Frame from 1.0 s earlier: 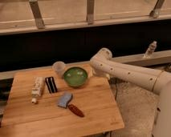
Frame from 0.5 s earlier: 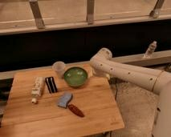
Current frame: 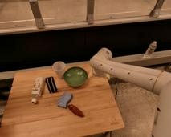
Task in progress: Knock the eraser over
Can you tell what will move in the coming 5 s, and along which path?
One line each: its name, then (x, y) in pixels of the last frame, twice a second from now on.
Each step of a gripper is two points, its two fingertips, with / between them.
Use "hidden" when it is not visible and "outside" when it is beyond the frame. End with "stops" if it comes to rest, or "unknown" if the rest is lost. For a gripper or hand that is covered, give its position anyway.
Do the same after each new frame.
black eraser with white stripes: (51, 85) (51, 85) (51, 85) (51, 85) (51, 85) (51, 85) (51, 85) (51, 85) (51, 85) (53, 79) (53, 80)
robot's right gripper: (90, 77)/(107, 77) (90, 77)/(107, 77) (90, 77)/(107, 77) (87, 76)/(104, 76) (68, 82)/(86, 77) (65, 85)/(83, 79) (59, 86)/(77, 79) (50, 87)/(66, 79) (47, 85)/(63, 75) (42, 71)/(57, 60) (51, 66)/(67, 58)

